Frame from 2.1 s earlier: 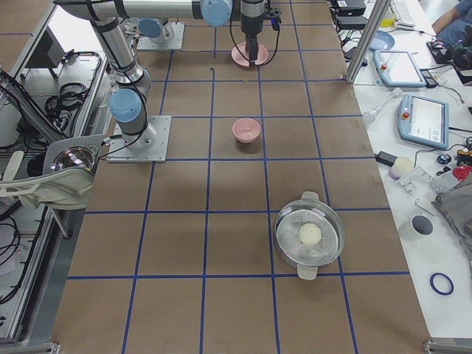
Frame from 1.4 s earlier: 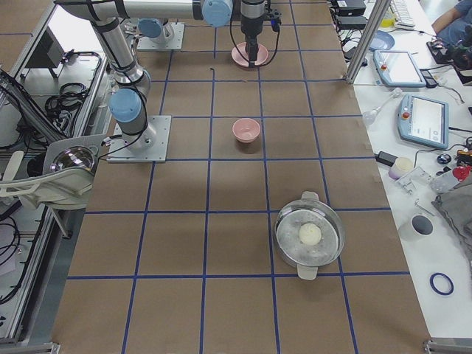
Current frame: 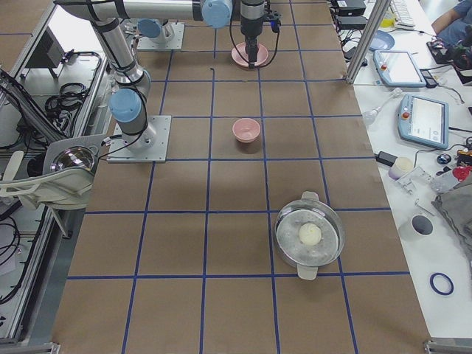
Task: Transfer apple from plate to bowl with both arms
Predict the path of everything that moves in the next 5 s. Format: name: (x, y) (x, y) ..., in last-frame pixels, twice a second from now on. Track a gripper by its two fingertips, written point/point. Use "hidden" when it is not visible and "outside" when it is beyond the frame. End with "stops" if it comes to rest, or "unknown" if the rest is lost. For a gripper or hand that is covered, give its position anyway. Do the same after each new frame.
pink bowl: (246, 131) (246, 131) (246, 131) (246, 131) (246, 131) (246, 131) (246, 131) (246, 131) (246, 131) (245, 117) (242, 100)
robot's left gripper: outside outside outside outside (259, 7)/(260, 16) (255, 30)/(256, 39) (253, 39)/(255, 48) (252, 44)/(253, 53) (253, 44)/(254, 51) (255, 39)/(256, 46) (256, 34)/(257, 42)
robot's right gripper: (249, 54)/(251, 68) (249, 54)/(251, 68) (248, 54)/(251, 68) (249, 54)/(251, 68) (254, 70)/(255, 84) (257, 105)/(257, 121) (250, 126)/(251, 142) (248, 134)/(248, 148) (247, 141)/(247, 142) (247, 129)/(247, 129) (241, 100)/(241, 100)

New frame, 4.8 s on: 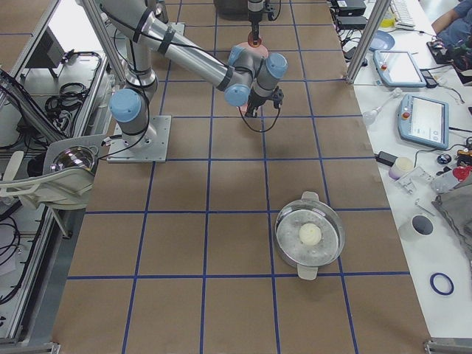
pink bowl: (243, 104) (240, 97) (237, 90) stops
red apple: (254, 40) (255, 39) (256, 39) (257, 40) hidden hidden hidden hidden (236, 89) stops
robot's left gripper: (255, 36)/(256, 44) (257, 33)/(258, 41) (258, 37)/(258, 45) (258, 39)/(258, 47) (255, 46)/(255, 54) (246, 60)/(247, 68) (241, 72)/(242, 81) (241, 79)/(242, 89) (239, 82)/(240, 91) (238, 82)/(240, 93) (241, 75)/(243, 87)
robot's right gripper: (245, 111)/(245, 112) (238, 97)/(238, 97) (236, 100)/(237, 101) (239, 97)/(240, 107) (253, 90)/(253, 106) (261, 99)/(259, 115) (263, 100)/(260, 116) (263, 99)/(260, 115) (263, 98)/(261, 114) (265, 97)/(263, 113) (265, 93)/(263, 109)

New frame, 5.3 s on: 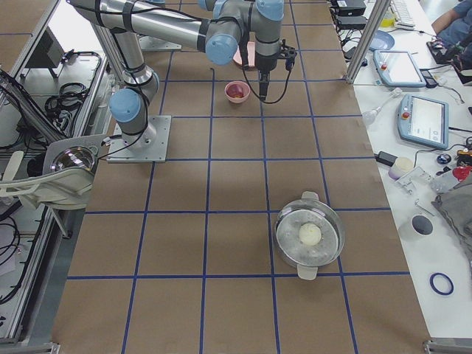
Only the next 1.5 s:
robot's left gripper: (246, 59)/(248, 70) (251, 22)/(253, 34) outside/(251, 5) outside
robot's right gripper: (264, 85)/(263, 101) (260, 64)/(258, 79) (251, 54)/(248, 69) (247, 48)/(244, 63)

